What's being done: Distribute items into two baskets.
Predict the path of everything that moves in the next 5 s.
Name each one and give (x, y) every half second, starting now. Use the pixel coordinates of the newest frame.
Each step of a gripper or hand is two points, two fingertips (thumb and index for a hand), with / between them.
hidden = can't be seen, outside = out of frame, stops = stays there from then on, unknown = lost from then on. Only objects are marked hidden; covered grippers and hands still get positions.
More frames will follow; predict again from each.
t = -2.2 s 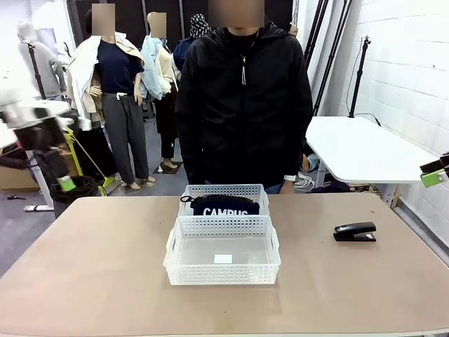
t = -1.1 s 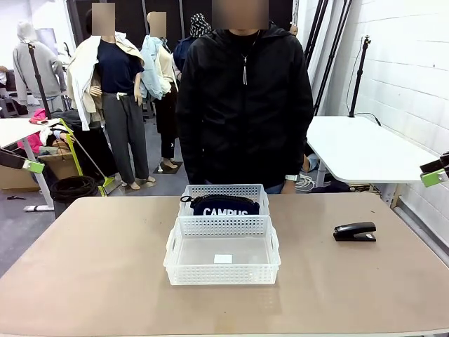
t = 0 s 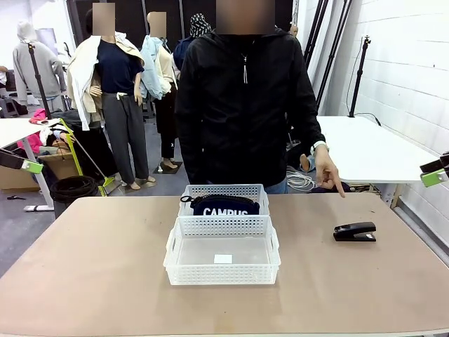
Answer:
robot's right gripper: (422, 172)/(422, 181) (422, 172)/(422, 181) (422, 172)/(422, 181) (421, 172)/(421, 182) (389, 175)/(393, 187) (378, 191)/(387, 208) (368, 209)/(382, 225) (362, 214)/(378, 231) (359, 217)/(375, 237) (356, 222)/(372, 242) (349, 224)/(363, 244)

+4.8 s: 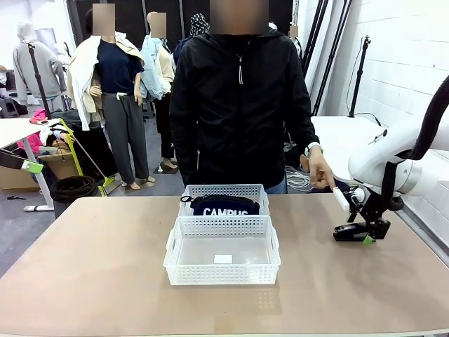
black stapler: (355, 232) (355, 232) (355, 231) (355, 230) (355, 211) (360, 183) (377, 164) (382, 159) stops
human hand: (312, 185)/(337, 196) (312, 185)/(336, 196) (299, 189)/(316, 198) (286, 193)/(295, 199) (276, 192)/(281, 197) (255, 173)/(261, 178) (222, 173)/(234, 190) (219, 175)/(231, 193) stops
robot's right gripper: (351, 223)/(366, 243) (349, 227)/(361, 244) (352, 231)/(357, 239) (353, 231)/(357, 238) (353, 215)/(357, 222) (357, 180)/(360, 186) (375, 165)/(377, 171) (383, 160)/(384, 165) stops

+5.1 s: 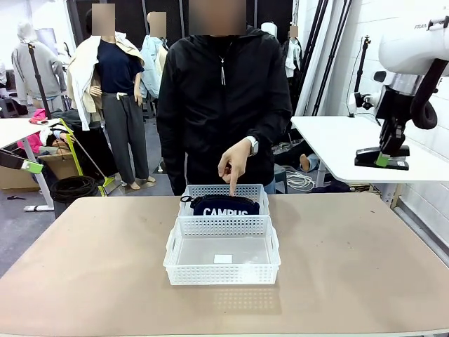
black stapler: (382, 158) (362, 166) (327, 187) (296, 204) (266, 215) (247, 227) (242, 237) (237, 246) (234, 253) (234, 255) (234, 257)
robot's right gripper: (380, 159)/(381, 165) (360, 167)/(360, 173) (328, 184)/(329, 190) (293, 207)/(294, 213) (264, 214)/(264, 220) (244, 228)/(245, 234) (231, 235)/(232, 242) (232, 251)/(233, 258) (232, 251)/(233, 259) (231, 239)/(234, 258) (235, 228)/(238, 247)

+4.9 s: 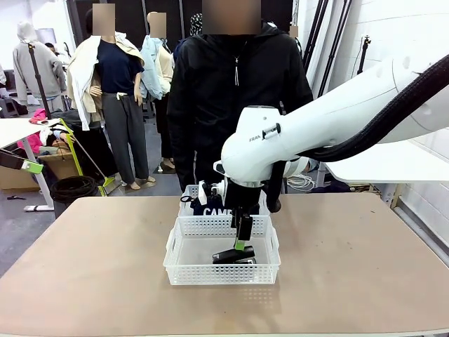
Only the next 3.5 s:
robot's right gripper: (235, 228)/(238, 248) (235, 228)/(238, 247) (235, 228)/(238, 247) (238, 208)/(239, 227) (287, 139)/(281, 156) (351, 132)/(342, 146) (402, 139)/(388, 148) (426, 164)/(411, 165)

